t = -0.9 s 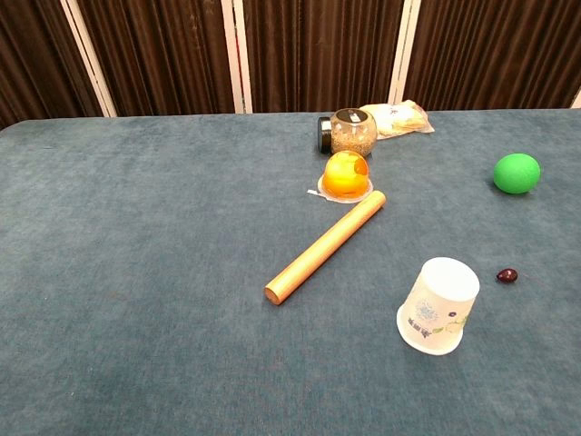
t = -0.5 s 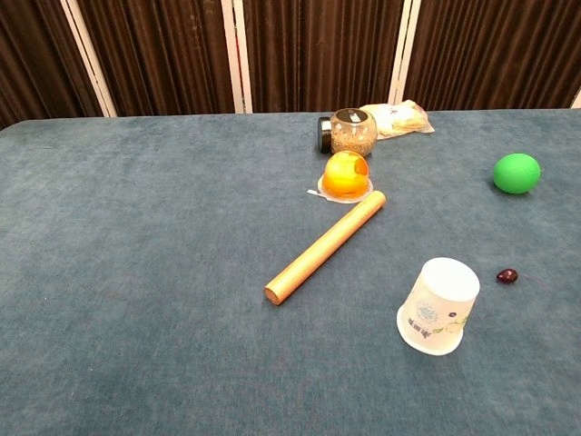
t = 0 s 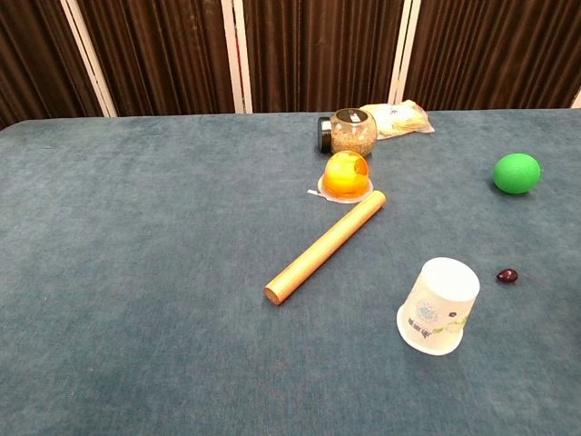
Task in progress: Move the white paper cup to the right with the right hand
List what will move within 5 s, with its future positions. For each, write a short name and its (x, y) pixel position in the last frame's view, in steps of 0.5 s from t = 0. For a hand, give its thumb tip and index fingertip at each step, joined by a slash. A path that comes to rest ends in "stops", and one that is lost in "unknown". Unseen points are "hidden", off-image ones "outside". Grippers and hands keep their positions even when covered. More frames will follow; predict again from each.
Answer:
white paper cup: (438, 305) (438, 305) (438, 305) (438, 305) (448, 312) (456, 249) (488, 219) (503, 248) (514, 255) stops
white and black robot hand: outside (579, 265)/(482, 181) (516, 337)/(410, 253) (488, 329)/(396, 249) (471, 319)/(429, 292) (478, 255)/(438, 226) (509, 223)/(472, 197) (522, 252)/(487, 226) (535, 261)/(486, 220) (553, 259)/(482, 196) outside

